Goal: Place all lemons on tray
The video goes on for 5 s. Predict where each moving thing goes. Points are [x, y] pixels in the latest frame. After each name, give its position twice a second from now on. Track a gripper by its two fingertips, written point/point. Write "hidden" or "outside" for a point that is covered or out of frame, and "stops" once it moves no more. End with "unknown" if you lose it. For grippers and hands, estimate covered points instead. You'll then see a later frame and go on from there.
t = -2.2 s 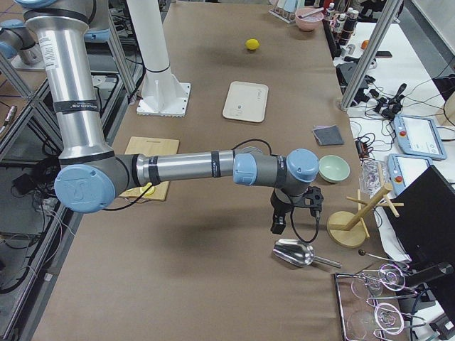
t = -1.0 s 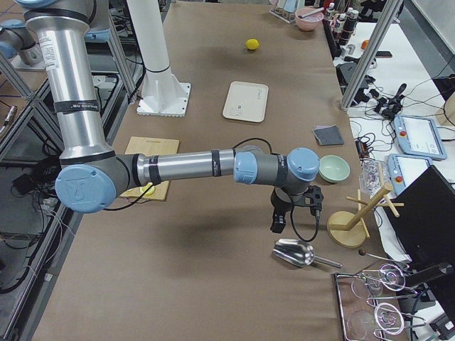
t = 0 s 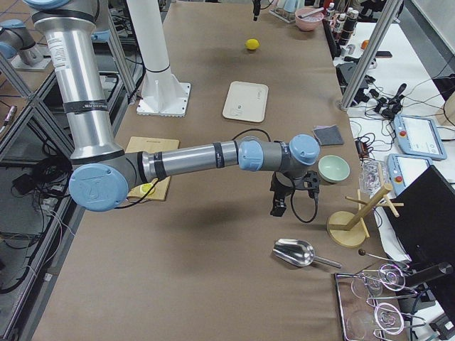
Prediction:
yellow lemon: [252, 44] [252, 44] [252, 44] [252, 44] [252, 44] [252, 45] [259, 34] [266, 24] [269, 29] [266, 40] [260, 54]
green lemon: hidden hidden [256, 155] [256, 155] [256, 155] [256, 155] [256, 155] [257, 154] [260, 149] [264, 141] [268, 131]
robot's left gripper: [254, 16]/[255, 23] [255, 26]/[255, 33] [254, 33]/[255, 40] [254, 39]/[254, 46] [254, 41]/[254, 46] [253, 41]/[253, 46] [257, 33]/[257, 37] [269, 20]/[270, 24] [273, 23]/[274, 28] [268, 36]/[270, 42] [259, 53]/[263, 59]
robot's right gripper: [272, 188]/[274, 210] [276, 164]/[277, 183] [272, 148]/[274, 165] [268, 142]/[270, 158] [261, 145]/[263, 161] [259, 147]/[260, 162] [256, 149]/[256, 163] [253, 151]/[253, 162] [254, 150]/[254, 158] [262, 136]/[262, 145] [266, 127]/[266, 137]

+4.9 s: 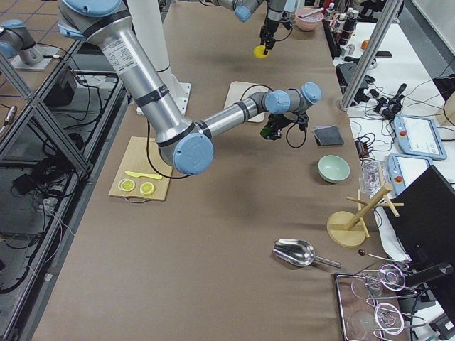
yellow lemon: [261, 52] [254, 63] [248, 73] [242, 82] hidden hidden hidden hidden [240, 90] stops
green lemon: [267, 132] [271, 126] [269, 120] [267, 113] [263, 109] [259, 105] [255, 102] [253, 102] [251, 103] [253, 104] [256, 106]
robot's left gripper: [261, 50]/[264, 56] [251, 63]/[256, 69] [243, 74]/[249, 80] [238, 82]/[245, 87] [236, 81]/[246, 88] [244, 64]/[252, 72] [253, 37]/[258, 46] [255, 19]/[257, 27] [251, 7]/[251, 15] [250, 1]/[249, 8] outside/[248, 2]
robot's right gripper: [265, 129]/[265, 138] [268, 120]/[270, 129] [266, 112]/[268, 122] [263, 108]/[266, 117] [262, 107]/[265, 116] [258, 103]/[262, 112] [251, 100]/[256, 107] [252, 96]/[260, 109] [270, 99]/[278, 115] [285, 127]/[288, 144] [282, 161]/[285, 180]

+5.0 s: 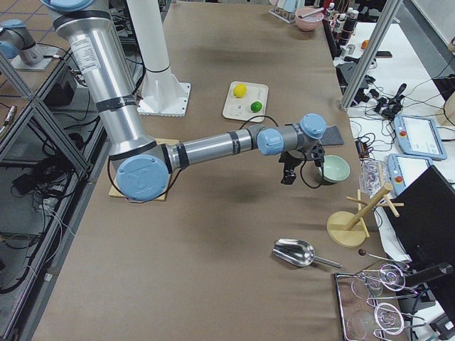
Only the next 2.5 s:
robot's left gripper: outside/[248, 1] outside stops
robot's right gripper: [281, 162]/[283, 181] [257, 176]/[258, 196] [261, 190]/[259, 213] [262, 198]/[259, 222] stops

